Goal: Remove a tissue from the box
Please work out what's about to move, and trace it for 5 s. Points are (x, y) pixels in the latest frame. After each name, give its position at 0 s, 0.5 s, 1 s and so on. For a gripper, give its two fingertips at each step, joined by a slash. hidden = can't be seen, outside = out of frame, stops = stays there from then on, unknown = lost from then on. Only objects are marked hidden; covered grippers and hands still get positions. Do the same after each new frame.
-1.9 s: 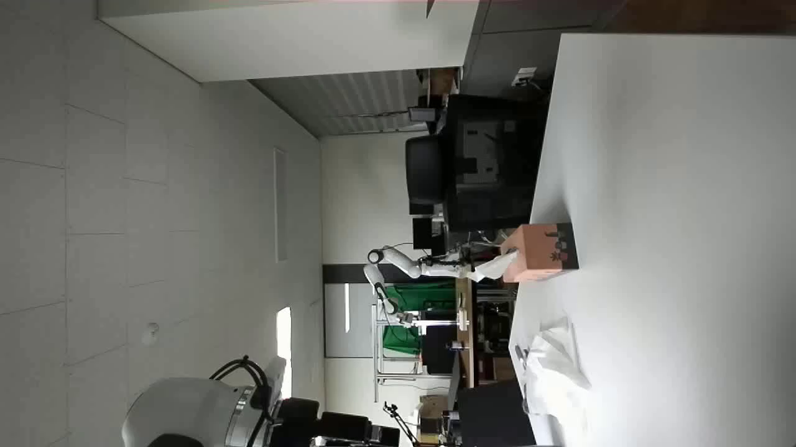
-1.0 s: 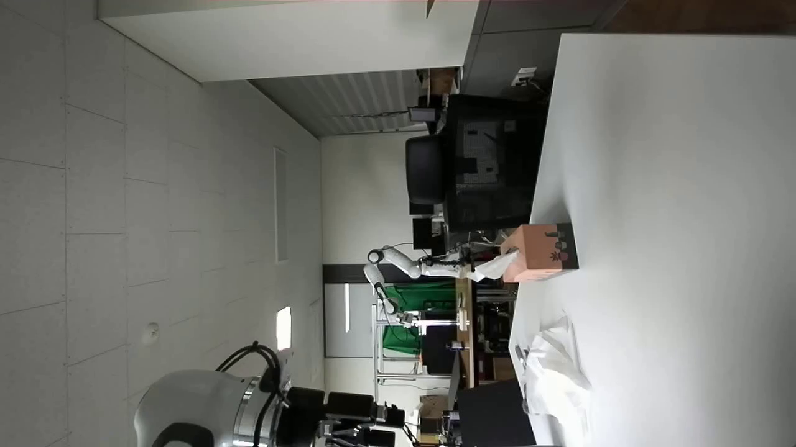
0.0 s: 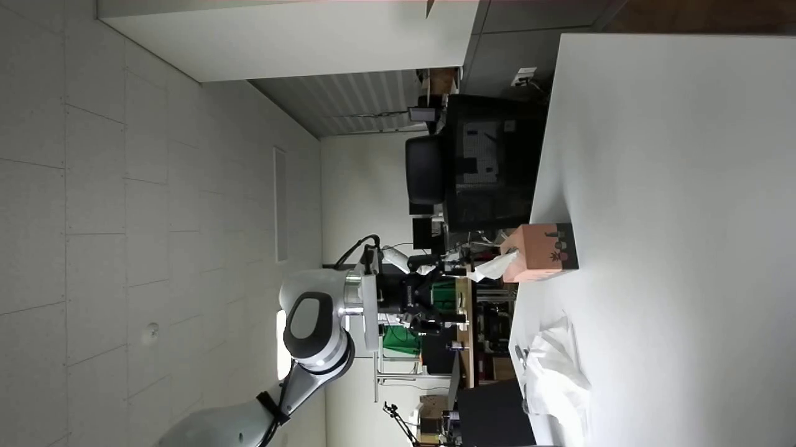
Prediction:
gripper: (466, 273)/(466, 316) (463, 270)/(464, 313) (464, 270)/(464, 313) (467, 253)/(477, 293) (485, 261)/(503, 293) (483, 270)/(499, 300) (465, 257)/(481, 283) (468, 255)/(485, 281) (468, 255)/(485, 281) (468, 255)/(486, 281) (467, 256)/(480, 274)

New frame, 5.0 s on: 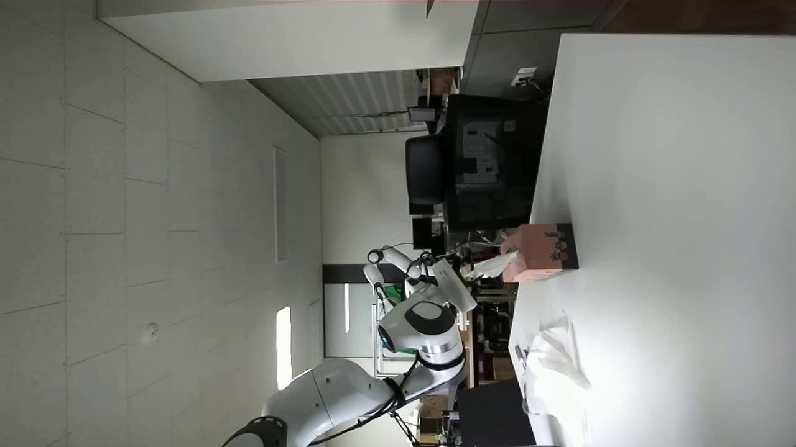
white tissue: (493, 266) (495, 266) (492, 270) (476, 280) (462, 298) (479, 329) (497, 360) (508, 380) (512, 393) (518, 393) (526, 390)
gripper: (467, 256)/(480, 274) (490, 267)/(493, 272) (485, 269)/(486, 269) (452, 276)/(452, 276) (433, 311)/(433, 311) (434, 341)/(434, 341) (473, 361)/(473, 361) (495, 377)/(495, 378) (490, 390)/(490, 391) (501, 385)/(501, 385) (502, 384)/(502, 384)

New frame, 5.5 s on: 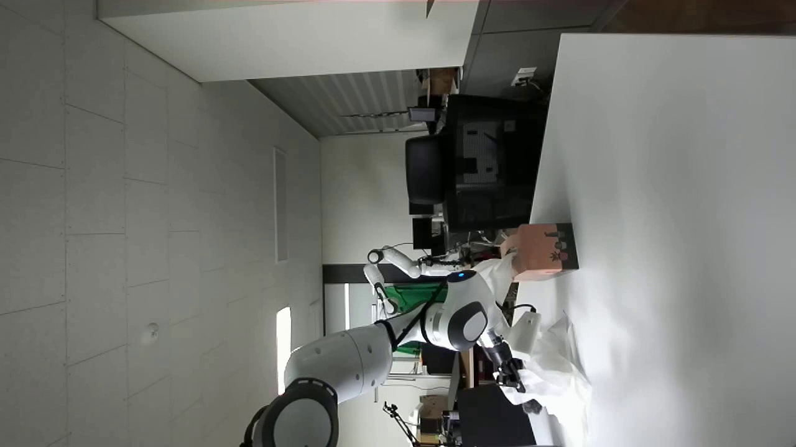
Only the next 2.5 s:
white tissue: (534, 386) (543, 388) (550, 389) stops
gripper: (523, 389)/(523, 389) (543, 388)/(543, 393) (543, 372)/(543, 393) (533, 350)/(537, 380) (525, 351)/(529, 381) (503, 347)/(502, 377)

